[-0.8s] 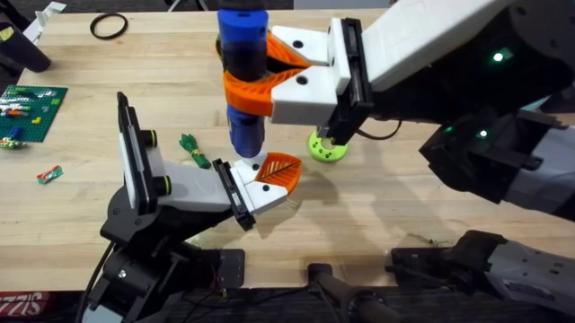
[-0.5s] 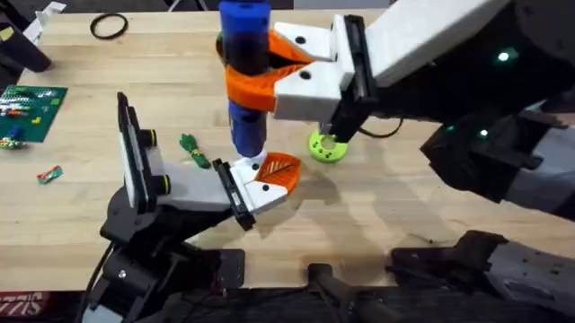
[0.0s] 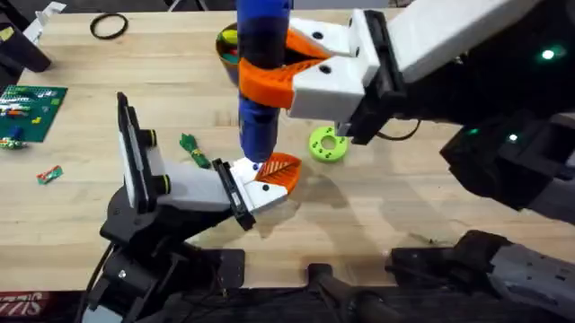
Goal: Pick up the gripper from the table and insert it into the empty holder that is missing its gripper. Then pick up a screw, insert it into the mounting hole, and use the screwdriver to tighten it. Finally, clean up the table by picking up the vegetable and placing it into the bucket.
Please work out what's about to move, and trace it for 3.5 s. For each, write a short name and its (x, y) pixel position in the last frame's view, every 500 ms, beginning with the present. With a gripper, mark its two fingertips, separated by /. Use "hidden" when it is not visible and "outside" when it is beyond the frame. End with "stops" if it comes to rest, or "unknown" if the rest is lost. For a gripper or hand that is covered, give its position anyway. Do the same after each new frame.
blue electric screwdriver: (261, 69) (250, 83) (250, 80) (251, 78) (251, 80) (252, 83) stops
right gripper: (241, 75)/(241, 36) (230, 83)/(228, 48) (231, 79)/(229, 43) (231, 77)/(230, 41) (232, 79)/(231, 43) (232, 82)/(231, 46) stops

